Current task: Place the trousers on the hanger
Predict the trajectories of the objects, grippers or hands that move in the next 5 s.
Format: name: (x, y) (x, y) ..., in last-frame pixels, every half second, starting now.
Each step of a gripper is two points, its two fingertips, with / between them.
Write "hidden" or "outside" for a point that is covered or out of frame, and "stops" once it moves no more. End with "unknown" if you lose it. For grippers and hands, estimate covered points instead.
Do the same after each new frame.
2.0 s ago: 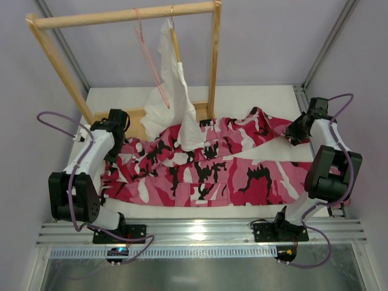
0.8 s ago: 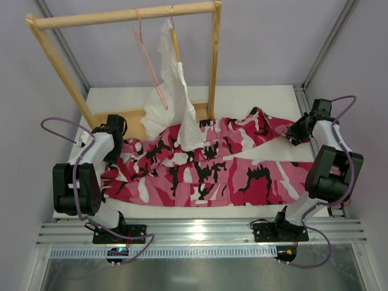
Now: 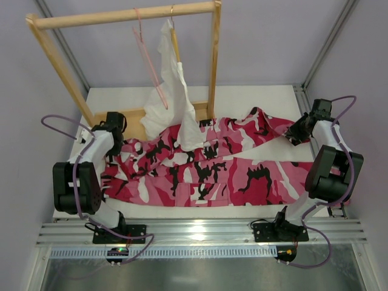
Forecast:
pink camouflage trousers: (206, 166) (204, 164) (201, 161) (200, 162) (200, 167) (206, 175) (207, 179) (204, 179) stops
robot's left gripper: (114, 152)/(114, 152) (99, 136)/(100, 135) (83, 130)/(83, 130) (80, 129)/(80, 129) (73, 139)/(74, 139) (74, 157)/(74, 156) (76, 175)/(76, 172) (71, 184)/(71, 171) (82, 179)/(83, 167) (84, 186)/(86, 174) (93, 178)/(97, 169)
robot's right gripper: (287, 135)/(287, 135) (295, 115)/(295, 116) (313, 98)/(313, 99) (324, 111)/(325, 112) (329, 119)/(329, 119) (332, 141)/(332, 141) (334, 161)/(334, 161) (337, 164)/(340, 178) (284, 143)/(292, 153) (297, 162)/(303, 172) (294, 170)/(300, 179)

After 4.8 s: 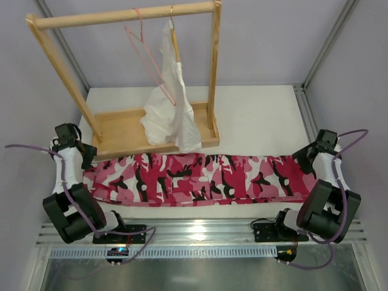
robot's left gripper: (91, 166)/(94, 157) (87, 184)/(91, 174) (79, 166)/(83, 155) (86, 154)/(93, 143) (88, 151)/(95, 142) (102, 164)/(108, 154) (107, 172)/(112, 161) (112, 180)/(116, 169) (112, 183)/(117, 173) stops
robot's right gripper: (295, 160)/(301, 169) (293, 169)/(298, 178) (274, 158)/(281, 165) (269, 143)/(277, 149) (274, 143)/(282, 150) (313, 167)/(317, 175) (316, 179)/(321, 186) (321, 182)/(324, 190) (319, 188)/(322, 196) (322, 192)/(322, 192) (325, 196)/(325, 196)

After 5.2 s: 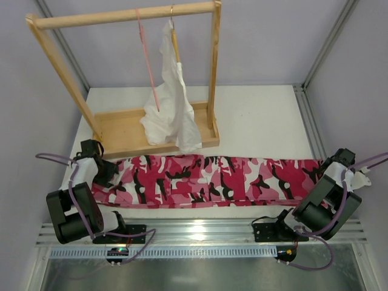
pink camouflage trousers: (204, 182) (204, 184) (204, 184) (204, 185) (204, 185) (204, 185) (204, 185) (204, 185) (201, 185) (191, 185) (188, 185)
robot's left gripper: (112, 185)/(117, 175) (106, 187)/(111, 176) (94, 172)/(100, 159) (95, 189)/(99, 177) (88, 192)/(92, 180) (91, 172)/(94, 165) (138, 176)/(142, 173) (132, 187)/(136, 182) (115, 186)/(118, 181) (104, 186)/(106, 181) (94, 166)/(100, 153)
robot's right gripper: (327, 199)/(327, 199) (324, 196)/(325, 201) (284, 152)/(290, 157) (260, 166)/(265, 171) (267, 163)/(273, 169) (260, 160)/(266, 165) (256, 157)/(264, 162) (256, 156)/(268, 163) (252, 152)/(264, 158) (251, 148)/(263, 154) (276, 152)/(286, 160)

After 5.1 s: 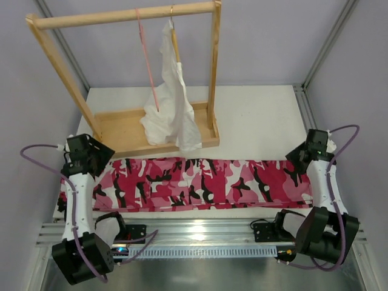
robot's left gripper: (106, 166)/(114, 153) (145, 173)/(158, 164) (146, 181)/(159, 171) (146, 180)/(157, 168) (145, 176)/(156, 164) (143, 177)/(154, 164) (142, 178)/(153, 165) (141, 178)/(152, 166) (141, 178)/(152, 165) (136, 174)/(148, 161) (137, 175)/(150, 163)
robot's right gripper: (290, 160)/(297, 168) (304, 185)/(307, 193) (300, 192)/(302, 199) (300, 178)/(303, 185) (300, 171)/(304, 177) (301, 179)/(305, 186) (304, 182)/(304, 182) (307, 185)/(307, 185) (312, 195)/(316, 203) (305, 163)/(316, 178) (305, 164)/(316, 180)

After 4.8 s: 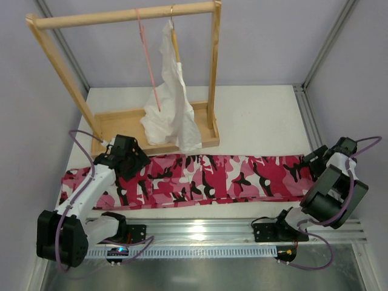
pink camouflage trousers: (189, 180) (189, 180) (189, 180) (189, 180) (189, 180) (191, 180) (203, 181) (217, 179) (207, 179) (202, 179) (202, 179)
robot's left gripper: (135, 175)/(149, 163) (145, 173)/(158, 162) (150, 175)/(162, 165) (149, 172)/(162, 163) (149, 168)/(162, 159) (150, 170)/(162, 161) (147, 171)/(160, 162) (143, 173)/(156, 162) (144, 171)/(157, 159) (147, 182)/(159, 172) (140, 177)/(153, 166)
robot's right gripper: (303, 164)/(315, 180) (308, 156)/(321, 173) (291, 151)/(309, 160) (304, 163)/(323, 172) (299, 169)/(317, 175) (301, 173)/(308, 175) (329, 170)/(329, 170) (338, 157)/(339, 157) (278, 160)/(278, 161) (239, 160)/(253, 166) (240, 168)/(255, 169)

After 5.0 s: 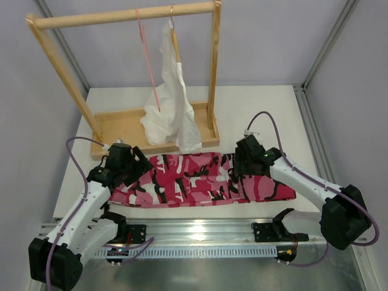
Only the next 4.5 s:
pink camouflage trousers: (202, 179) (202, 179) (202, 179) (202, 179) (202, 180) (202, 180) (221, 177) (224, 176) (215, 179) (207, 179)
robot's left gripper: (139, 177)/(153, 167) (137, 180)/(151, 170) (137, 183)/(151, 172) (136, 181)/(150, 170) (138, 178)/(153, 168) (167, 189)/(180, 184) (204, 190)/(218, 187) (208, 183)/(226, 181) (148, 174)/(164, 163) (132, 177)/(145, 164)
robot's right gripper: (238, 170)/(253, 171) (240, 167)/(243, 167) (231, 168)/(243, 168) (236, 173)/(243, 172) (253, 170)/(254, 170) (248, 164)/(249, 164) (274, 156)/(275, 157) (277, 151)/(277, 151) (235, 160)/(235, 160) (202, 172)/(202, 172)

